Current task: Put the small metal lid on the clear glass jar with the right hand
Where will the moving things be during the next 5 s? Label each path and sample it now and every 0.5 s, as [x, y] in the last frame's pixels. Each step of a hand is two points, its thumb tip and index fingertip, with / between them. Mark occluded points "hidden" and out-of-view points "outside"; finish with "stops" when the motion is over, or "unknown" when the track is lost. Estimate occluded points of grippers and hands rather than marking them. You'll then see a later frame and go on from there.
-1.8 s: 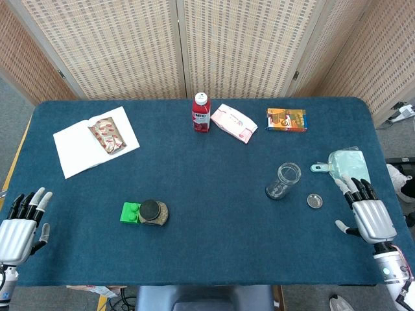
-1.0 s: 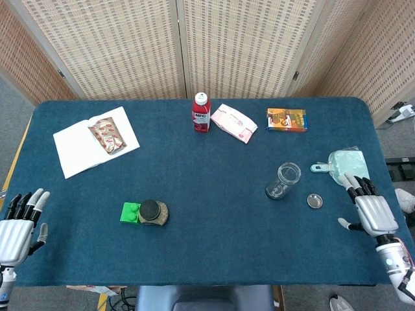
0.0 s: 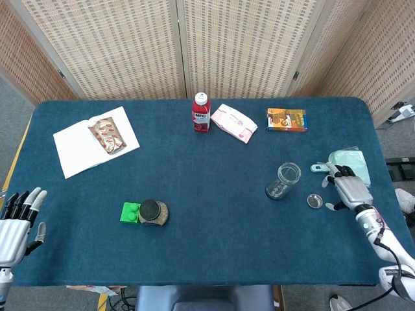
small metal lid: [314, 201] [314, 201] [314, 201] [314, 201] [314, 201] [314, 201] [314, 201] [314, 199] [316, 195] [315, 188] [310, 179]
left robot hand: [42, 224]/[45, 192] [41, 224]/[43, 192] [40, 225]/[42, 192] [39, 224]/[41, 192] [37, 223]/[40, 191] [35, 223]/[37, 191] [32, 223]/[34, 190] stops
right robot hand: [327, 205]/[324, 185] [322, 205]/[319, 189] [318, 204]/[316, 192] [318, 204]/[316, 195] [316, 203]/[316, 196] [316, 203]/[316, 197] [314, 203]/[315, 197] [314, 200]/[316, 195] [316, 195]/[318, 190] [316, 188]/[319, 183] [310, 179]/[314, 174]

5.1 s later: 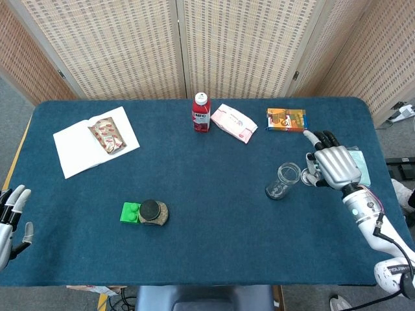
small metal lid: [309, 177] [300, 173] [291, 173] stops
left robot hand: [29, 224]/[30, 190] [25, 224]/[25, 190] [22, 225]/[20, 191] [22, 224]/[21, 191] [24, 223]/[23, 190] [24, 223]/[23, 190] stops
right robot hand: [309, 177]/[313, 172] [299, 172]/[303, 167] [293, 173]/[295, 167] [297, 176]/[295, 162] [309, 186]/[304, 168] [307, 189]/[301, 170] [303, 188]/[297, 169] [303, 188]/[297, 168] [302, 188]/[295, 168] [303, 188]/[296, 164] [318, 194]/[311, 156]

